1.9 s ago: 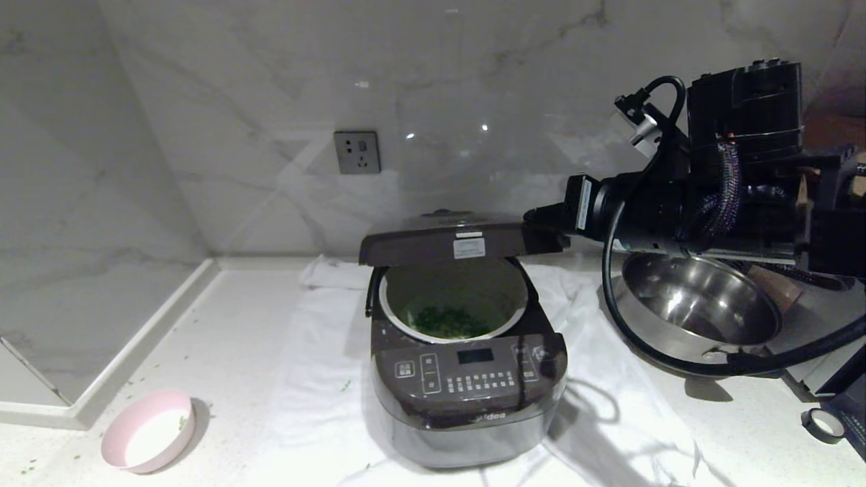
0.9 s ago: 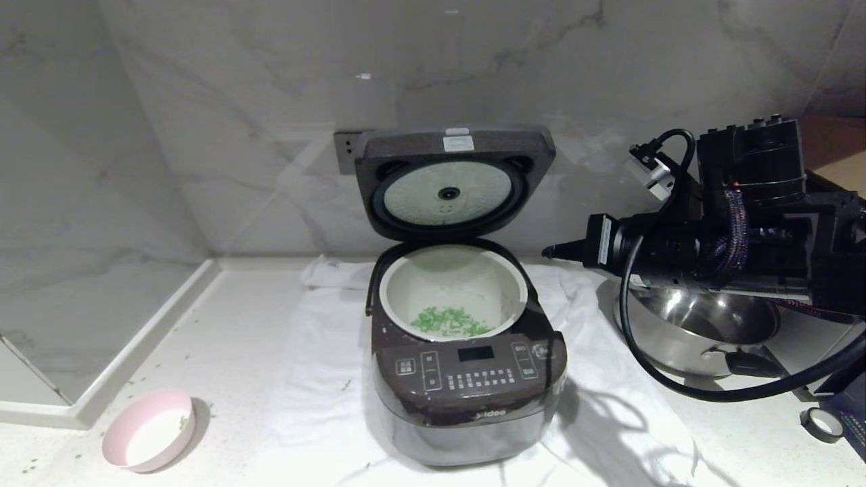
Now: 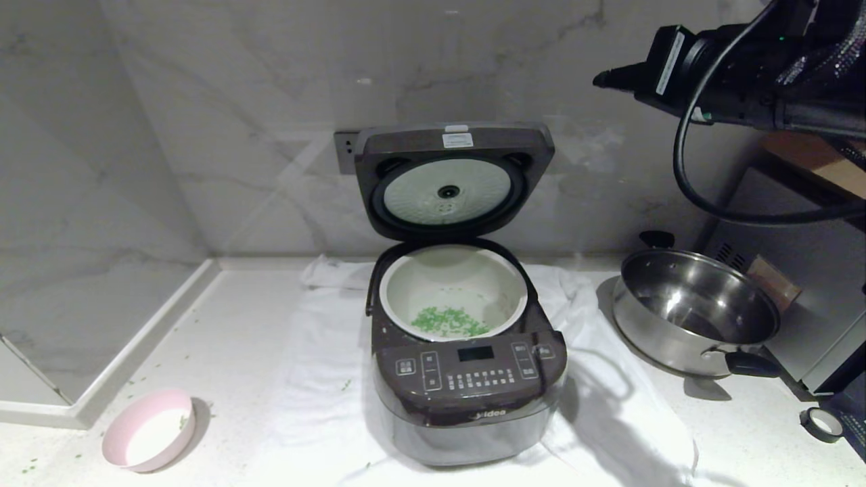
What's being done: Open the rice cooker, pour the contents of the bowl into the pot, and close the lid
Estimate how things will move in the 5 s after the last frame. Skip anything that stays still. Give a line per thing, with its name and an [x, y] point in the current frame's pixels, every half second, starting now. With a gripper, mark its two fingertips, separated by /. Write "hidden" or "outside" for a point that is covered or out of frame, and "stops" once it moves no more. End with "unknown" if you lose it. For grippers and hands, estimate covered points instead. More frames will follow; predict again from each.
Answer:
brown rice cooker lid: [452, 179] [452, 179] [452, 179] [451, 180] [452, 198] [457, 229] [461, 252] [460, 261] [459, 265] [459, 272] [459, 278]
robot's left gripper: outside outside outside outside outside outside outside [172, 240]/[174, 240] [339, 224]/[341, 224] [376, 289]/[378, 290] [388, 310]/[390, 310]
robot's right gripper: [604, 75]/[605, 75] [597, 78]/[598, 78] [563, 112]/[563, 112] [540, 115]/[541, 115] [535, 154]/[535, 154] [530, 203]/[531, 204] [538, 227]/[538, 228] [540, 241]/[541, 242] [533, 247]/[534, 247] [533, 256]/[534, 257] [535, 265]/[536, 265]

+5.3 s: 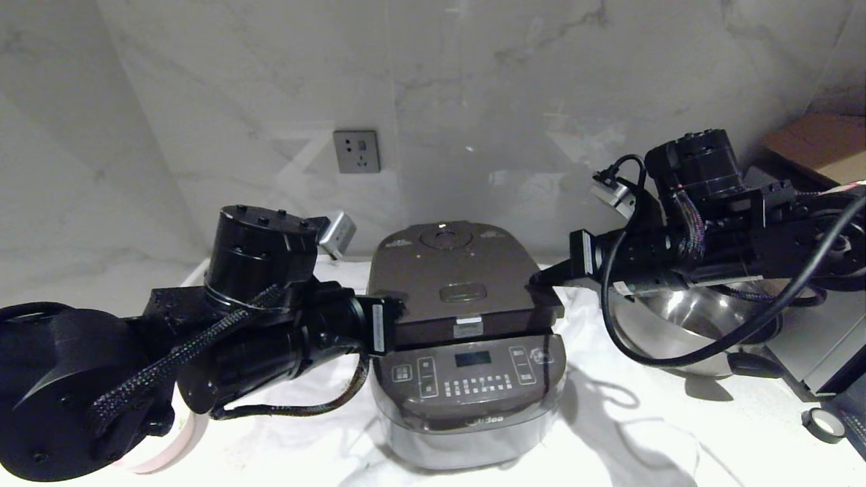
robot's left gripper: [397, 313]/[399, 313] [401, 320]/[403, 320] [399, 321]/[401, 322] [398, 328]/[401, 328] [399, 335]/[401, 335] [398, 342]/[400, 342] [401, 347]/[403, 347] [405, 316]/[407, 316] [392, 307]/[395, 307] [302, 312]/[305, 313] [68, 303]/[71, 304]
robot's right gripper: [534, 276]/[535, 277] [535, 299]/[536, 299] [533, 303]/[534, 304] [532, 308]/[533, 308] [532, 312]/[533, 312] [530, 313]/[531, 313] [530, 315]/[531, 315] [534, 293]/[535, 293] [542, 287]/[543, 287] [563, 277]/[564, 278] [571, 279]/[572, 279]

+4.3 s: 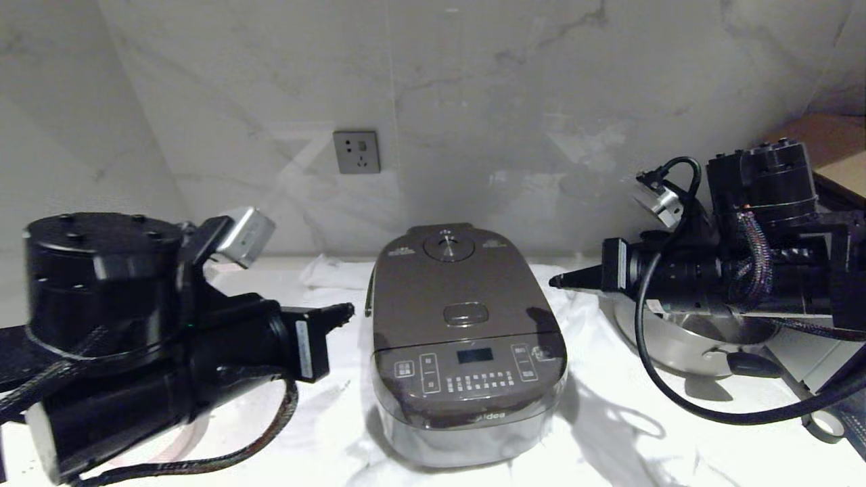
robot's left gripper: [346, 314]/[348, 314] [165, 305]/[168, 306] outside outside outside outside stops
robot's right gripper: [555, 278]/[556, 279] [569, 283]/[570, 283] [576, 273]/[577, 273] [581, 277]/[582, 277] [583, 280]/[584, 281] [556, 305]/[557, 306] [555, 343]/[556, 344] [542, 354]/[543, 354] [541, 350]/[542, 350] stops

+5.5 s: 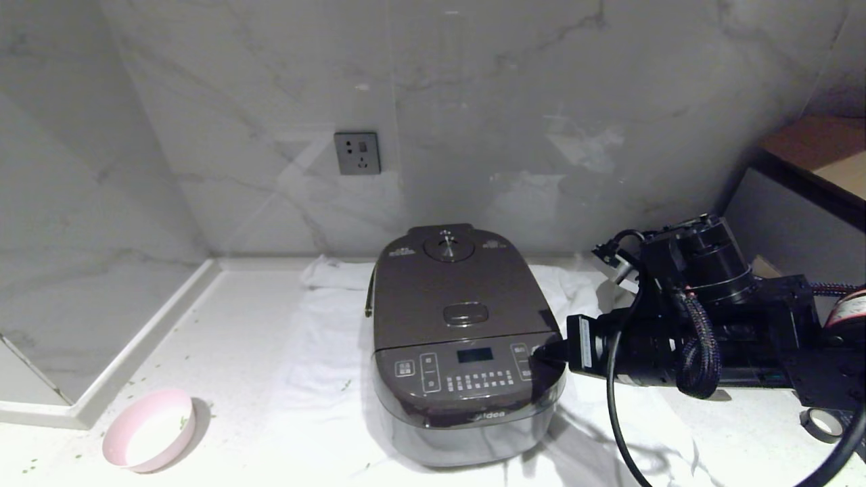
robot's right gripper: [540, 351]/[541, 351] [543, 355]/[544, 355] [546, 350]/[547, 350] [576, 312]/[577, 312] [723, 276]/[724, 276] outside outside outside outside outside outside

